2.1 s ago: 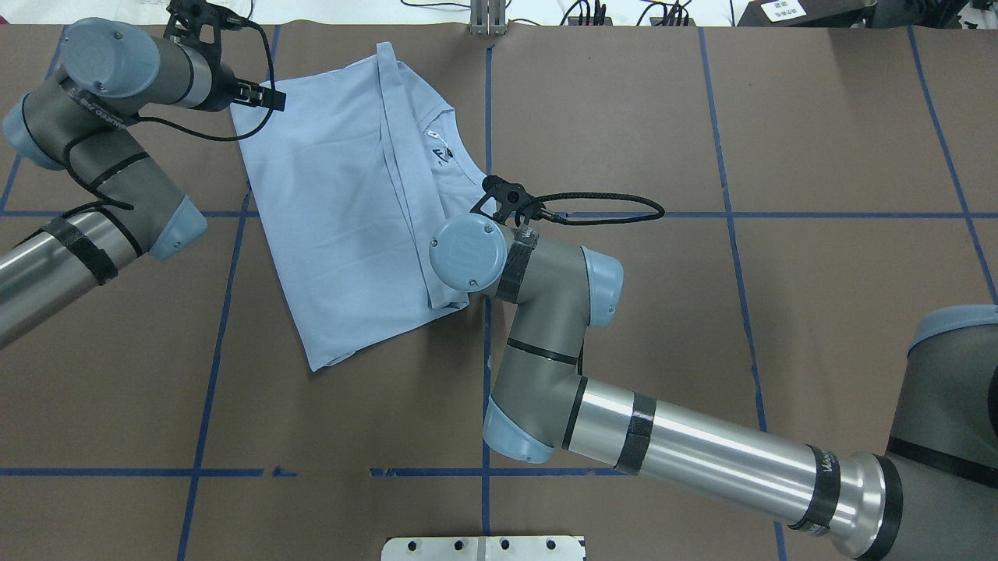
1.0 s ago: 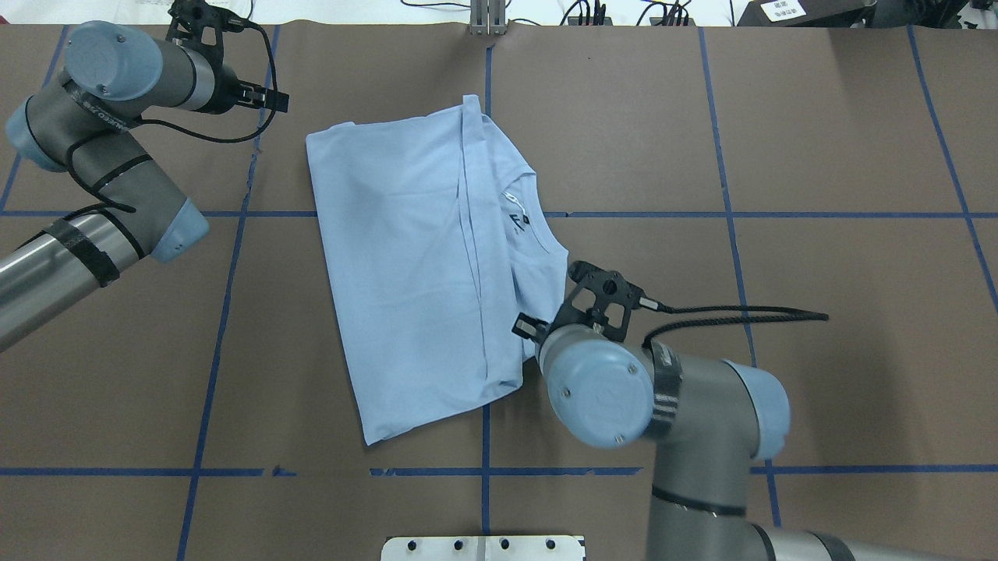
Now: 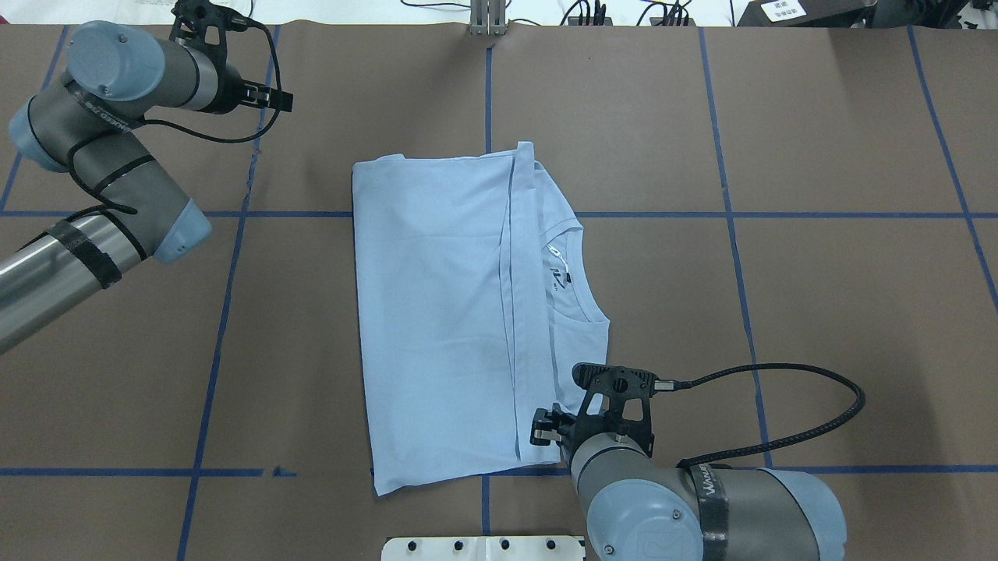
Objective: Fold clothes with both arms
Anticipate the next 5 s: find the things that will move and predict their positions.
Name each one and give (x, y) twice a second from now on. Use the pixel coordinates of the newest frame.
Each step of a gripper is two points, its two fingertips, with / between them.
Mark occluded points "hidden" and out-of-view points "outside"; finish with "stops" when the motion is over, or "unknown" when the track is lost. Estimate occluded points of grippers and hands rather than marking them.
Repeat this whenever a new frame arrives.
robot's right gripper: (557, 410)/(598, 416) (528, 440)/(591, 425) (504, 457)/(562, 434) (513, 452)/(551, 436) (516, 455)/(549, 441) (517, 460)/(545, 447) (528, 451)/(529, 450) (534, 440)/(534, 439) (607, 436)/(608, 436) (621, 440)/(634, 438) (556, 406)/(616, 397)

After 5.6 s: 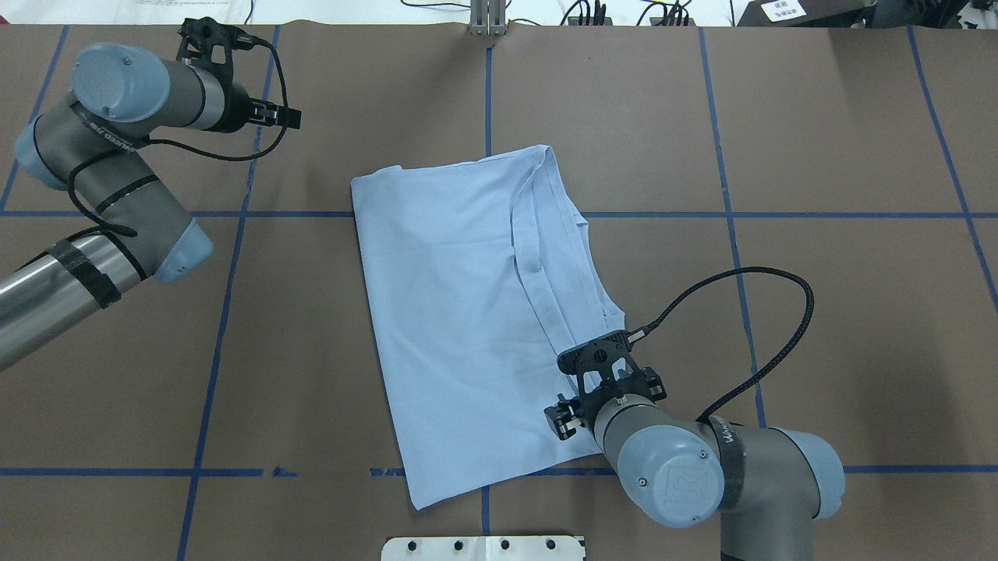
robot's left gripper: (246, 110)/(296, 120) (247, 112)/(298, 123) (249, 115)/(299, 126) (251, 118)/(301, 128) (251, 118)/(301, 129) (251, 118)/(301, 128) (249, 120)/(299, 130) (262, 125)/(313, 130) (299, 233)/(348, 229) (344, 368)/(392, 355) (392, 444)/(429, 426)
robot's right gripper: (562, 400)/(617, 377) (584, 407)/(615, 393) (588, 398)/(612, 387) (591, 394)/(608, 387) (598, 388)/(599, 388) (637, 392)/(637, 392) (621, 397)/(650, 393) (585, 379)/(644, 374) (586, 343)/(642, 350) (591, 327)/(647, 338) (592, 325)/(646, 337)

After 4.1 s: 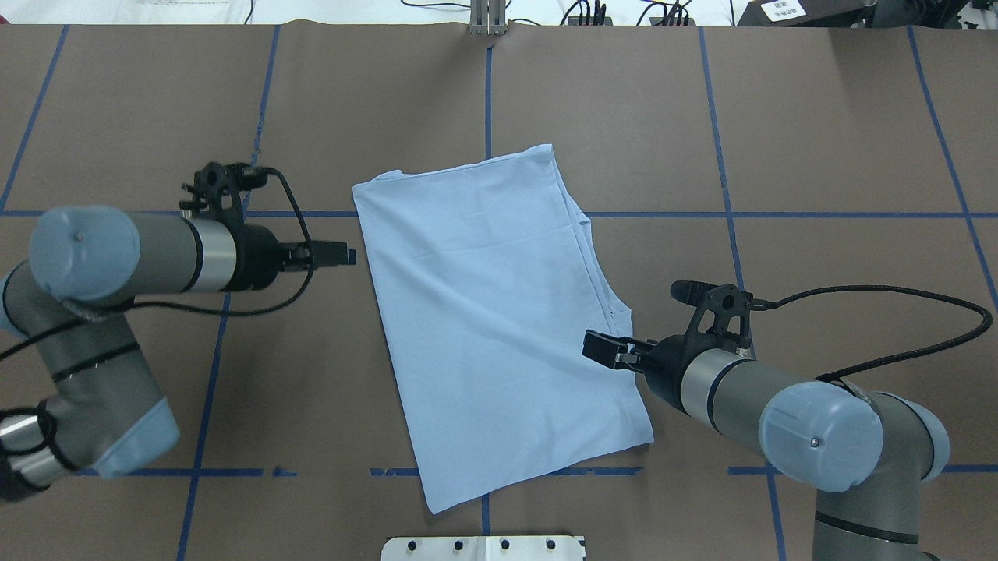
robot's left gripper: (306, 261)/(355, 256) (354, 390)/(400, 375) (399, 455)/(437, 437) (413, 481)/(451, 463) (422, 482)/(458, 465) (426, 482)/(458, 467) (439, 481)/(451, 476) stops
robot's right gripper: (588, 338)/(644, 346) (592, 326)/(647, 338) (592, 325)/(647, 337) (592, 325)/(647, 338) (592, 325)/(647, 337) (592, 325)/(646, 337) (594, 326)/(648, 339) (602, 339)/(649, 362) (600, 383)/(646, 410) (598, 414)/(646, 441) (581, 411)/(628, 436)

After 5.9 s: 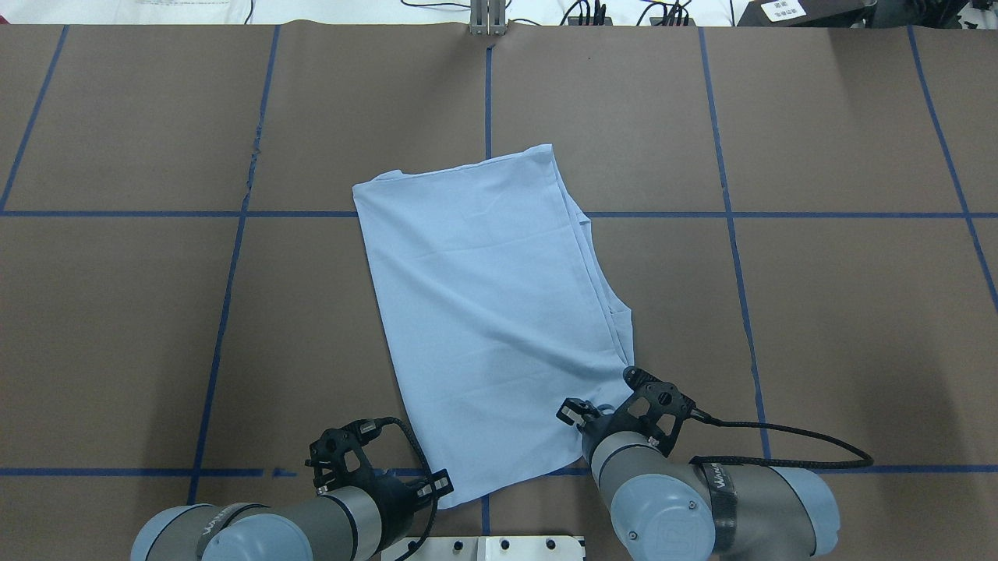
light blue T-shirt: (496, 324) (496, 328) (497, 346) (490, 328) (487, 311) (487, 303) (488, 299) stops
robot's left gripper: (445, 482)/(446, 481) (445, 477)/(446, 476) (426, 478)/(427, 478) (400, 396)/(401, 396) (385, 293)/(386, 293) (390, 261)/(391, 261) (391, 251)/(392, 251) (387, 247)/(389, 246) (365, 241)/(405, 238) (355, 237)/(412, 232) (355, 237)/(411, 232)
robot's right gripper: (584, 407)/(597, 414) (584, 405)/(587, 407) (601, 411)/(605, 413) (583, 396)/(587, 398) (561, 305)/(565, 307) (540, 249)/(542, 251) (527, 220)/(530, 222) (530, 214)/(535, 216) (505, 209)/(553, 223) (497, 251)/(554, 252) (503, 251)/(558, 247)

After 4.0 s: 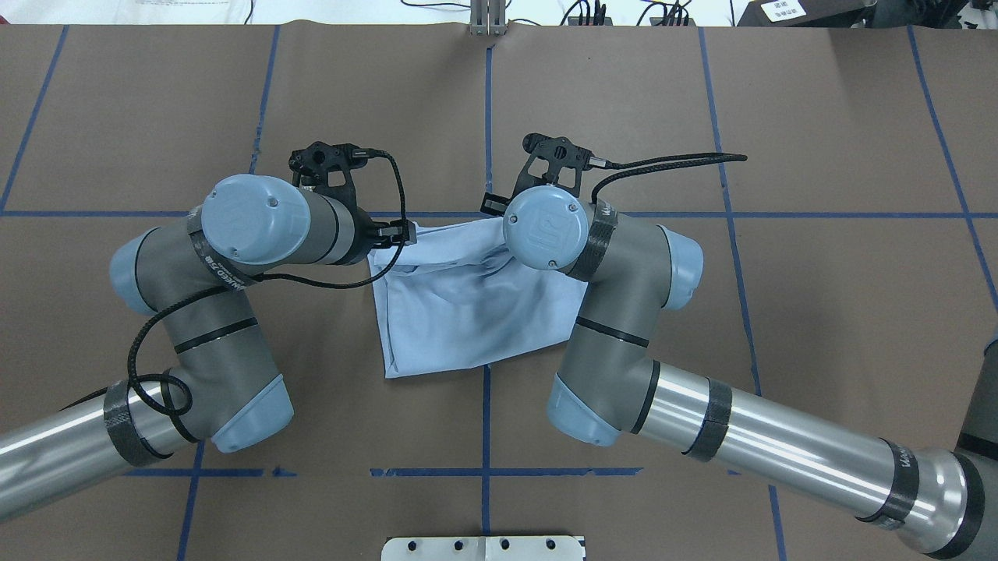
robot's left gripper: (366, 242)/(404, 239) (355, 237)/(412, 232) (355, 237)/(411, 232) (355, 237)/(411, 232) (352, 238)/(409, 233) (367, 270)/(423, 266) (378, 302)/(433, 299) (376, 288)/(430, 284) (356, 237)/(410, 232) (307, 155)/(360, 153) (312, 150)/(366, 149)
robot's right gripper: (508, 209)/(552, 222) (497, 249)/(554, 251) (503, 252)/(558, 248) (526, 216)/(580, 212) (555, 139)/(609, 139) (572, 100)/(627, 103) (572, 101)/(627, 104) (573, 102)/(628, 104) (574, 102)/(629, 105) (574, 104)/(629, 107) (533, 138)/(587, 148)

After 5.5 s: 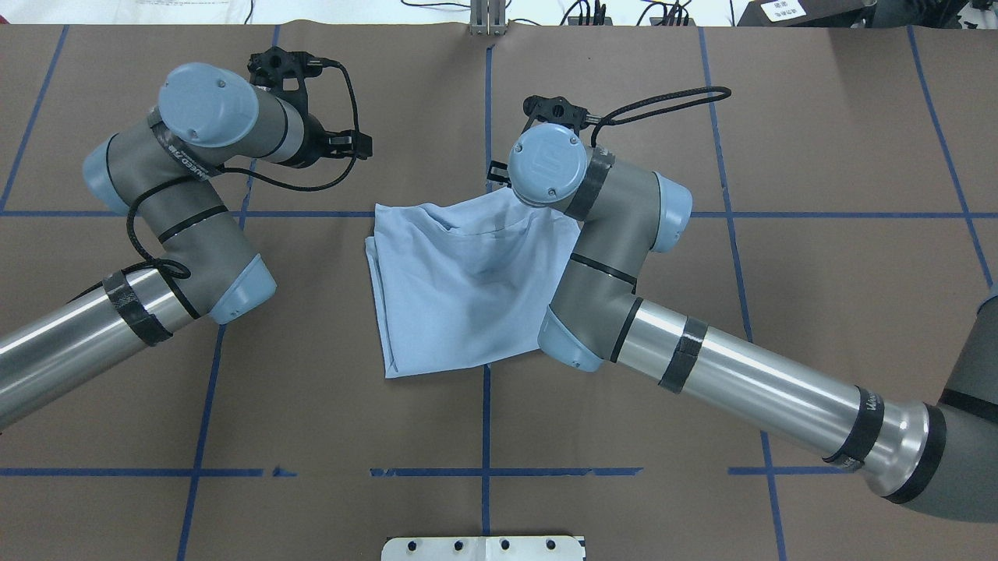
light blue T-shirt: (490, 279) (490, 279) (490, 279) (501, 267) (517, 251) stops
robot's left gripper: (310, 154)/(364, 153) (309, 154)/(363, 153) (309, 156)/(363, 155) (310, 156)/(363, 156) (310, 159)/(363, 158) (310, 159)/(363, 159) (296, 163)/(350, 167) (192, 150)/(251, 171) outside outside outside
robot's right gripper: (516, 184)/(552, 193) (530, 198)/(560, 205) (545, 200)/(550, 200) (563, 182)/(564, 182) (586, 169)/(587, 169) (581, 159)/(606, 160) (583, 142)/(638, 140) (721, 130)/(778, 121) (958, 171)/outside outside outside

